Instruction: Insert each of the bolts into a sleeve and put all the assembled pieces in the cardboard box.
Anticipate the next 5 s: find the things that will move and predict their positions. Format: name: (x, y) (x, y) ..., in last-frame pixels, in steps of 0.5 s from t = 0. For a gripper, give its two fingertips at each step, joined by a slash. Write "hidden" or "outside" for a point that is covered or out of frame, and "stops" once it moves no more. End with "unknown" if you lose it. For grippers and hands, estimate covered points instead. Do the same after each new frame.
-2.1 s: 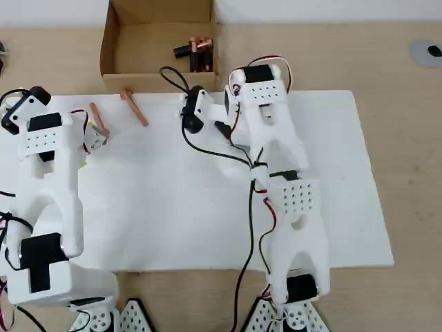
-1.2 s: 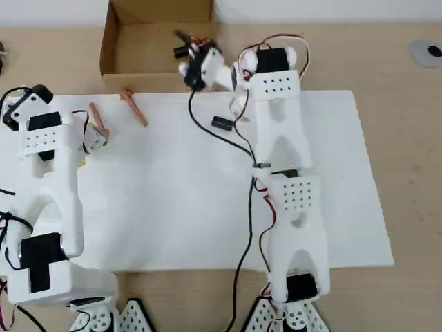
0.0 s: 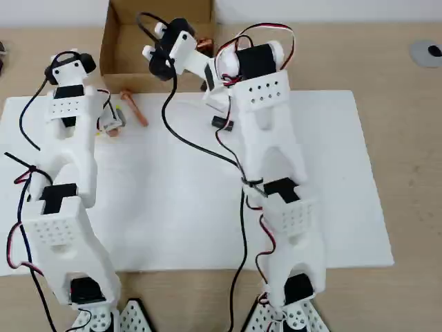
copper bolt: (106, 120) (100, 124) (99, 127) (93, 134) (85, 139) (86, 138) (86, 138) hidden hidden (59, 142) (73, 182)
black sleeve: (209, 87) (209, 82) (209, 80) (213, 89) (216, 87) (220, 100) (221, 102) (221, 102) (221, 102) (222, 102) (225, 101)
left gripper: (95, 134)/(117, 108) (95, 132)/(106, 125) (95, 136)/(104, 131) (88, 143)/(98, 138) (71, 140)/(84, 127) (69, 155)/(82, 128) (72, 157)/(85, 133) (74, 149)/(87, 132) (66, 142)/(76, 134) (50, 132)/(57, 123) (63, 168)/(73, 160)
right gripper: (208, 93)/(213, 82) (208, 87)/(214, 77) (208, 86)/(214, 75) (212, 94)/(218, 84) (214, 93)/(221, 82) (218, 105)/(225, 95) (219, 108)/(226, 98) (219, 108)/(226, 98) (219, 108)/(226, 98) stops

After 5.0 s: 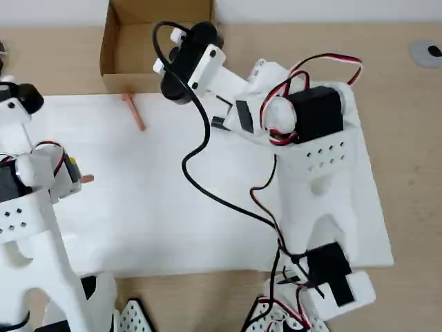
copper bolt: (73, 182) (87, 201) (90, 197) (71, 209) (70, 205) (70, 205) (70, 205) (69, 205) (71, 203) (71, 204) (56, 181)
black sleeve: (225, 101) (230, 118) (232, 124) (232, 125) (231, 127) (231, 127) (231, 127) (231, 127) (231, 127) (231, 127) (217, 135)
left gripper: (63, 168)/(73, 160) (66, 198)/(85, 186) (63, 183)/(86, 181) (60, 172)/(85, 178) (56, 159)/(86, 160) (40, 169)/(60, 159) (54, 201)/(72, 180) (61, 200)/(76, 186) (70, 196)/(85, 187) (70, 192)/(83, 185) (53, 158)/(66, 150)
right gripper: (222, 107)/(229, 96) (227, 124)/(234, 113) (229, 130)/(236, 119) (229, 131)/(236, 120) (228, 132)/(235, 122) (228, 132)/(235, 122) (228, 132)/(235, 122) (228, 132)/(235, 122) (228, 132)/(235, 122) (228, 132)/(235, 122) (214, 141)/(222, 130)

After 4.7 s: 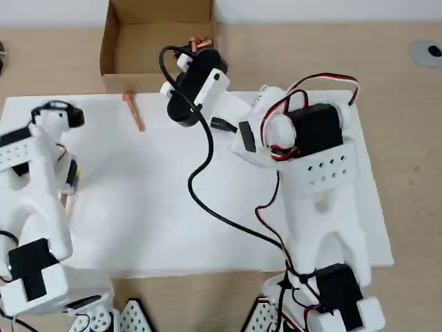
copper bolt: (65, 196) (50, 171) (73, 168) (54, 154) (94, 146) (116, 131) (115, 123) (113, 142) (133, 172) (143, 173) (153, 175)
black sleeve: (231, 127) (208, 141) (195, 159) hidden (222, 163) (201, 167) (177, 178) (166, 190) (168, 192) stops
left gripper: (65, 182)/(78, 175) (45, 142)/(59, 133) (52, 141)/(63, 134) (30, 141)/(42, 133) (75, 134)/(87, 127) (97, 120)/(109, 112) (96, 115)/(110, 106) (92, 137)/(108, 128) (113, 164)/(129, 156) (125, 162)/(141, 158) (137, 160)/(154, 159)
right gripper: (228, 132)/(235, 122) (204, 147)/(213, 136) (192, 164)/(200, 154) (209, 169)/(219, 159) (216, 170)/(228, 161) (196, 174)/(208, 164) (172, 184)/(184, 173) (160, 196)/(173, 184) (162, 199)/(175, 187) stops

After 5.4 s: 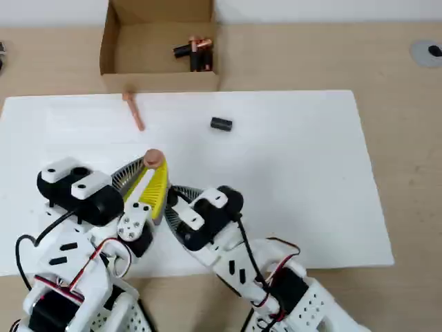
copper bolt: (162, 176) (163, 173) (166, 171) (169, 171) (169, 175) (171, 183) (175, 187) (184, 178) (185, 129) hidden hidden
black sleeve: (171, 195) (173, 188) (175, 184) (175, 185) (173, 188) (173, 191) (174, 193) (182, 183) hidden hidden hidden
left gripper: (147, 158)/(164, 160) (148, 159)/(165, 161) (151, 159)/(168, 162) (157, 159)/(173, 162) (159, 165)/(175, 168) (157, 178)/(178, 184) (151, 184)/(185, 193) (129, 187)/(175, 198) (82, 192)/(129, 187) (47, 204)/(89, 180) (41, 211)/(78, 183)
right gripper: (165, 201)/(176, 187) (168, 195)/(179, 181) (169, 192)/(181, 178) (170, 193)/(181, 179) (168, 195)/(180, 181) (168, 197)/(180, 183) (170, 198)/(182, 184) (176, 185)/(191, 172) (175, 136)/(191, 126) (162, 72)/(177, 65) (165, 30)/(179, 25)

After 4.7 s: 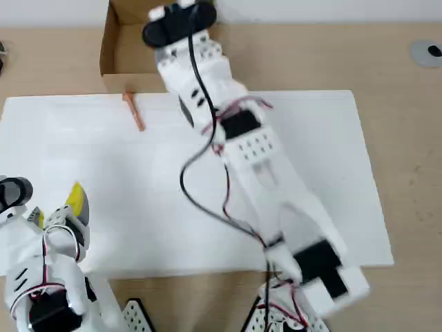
left gripper: (39, 211)/(77, 182) (41, 211)/(78, 183) (44, 213)/(79, 185) (45, 213)/(80, 186) (45, 213)/(80, 186) (46, 213)/(82, 186) (43, 200)/(79, 173) (57, 172)/(88, 142) (85, 149)/(105, 112) (117, 136)/(133, 96) (120, 116)/(143, 80)
right gripper: (158, 44)/(173, 38) (169, 21)/(183, 16) (181, 25)/(194, 22) (186, 39)/(199, 36) (184, 43)/(213, 35) (186, 30)/(224, 24) (199, 43)/(235, 32) (217, 107)/(245, 81) (239, 143)/(255, 108) (240, 152)/(252, 114) (230, 151)/(239, 113)

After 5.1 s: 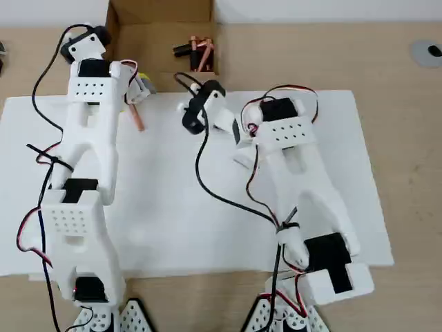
left gripper: (119, 111)/(144, 77) (120, 113)/(146, 79) (121, 114)/(147, 81) (121, 116)/(146, 82) (115, 116)/(138, 82) (110, 117)/(130, 82) stops
right gripper: (227, 151)/(237, 113) (224, 147)/(232, 113) (220, 143)/(227, 113) (217, 139)/(223, 114) (218, 136)/(223, 116) (219, 133)/(223, 117) stops

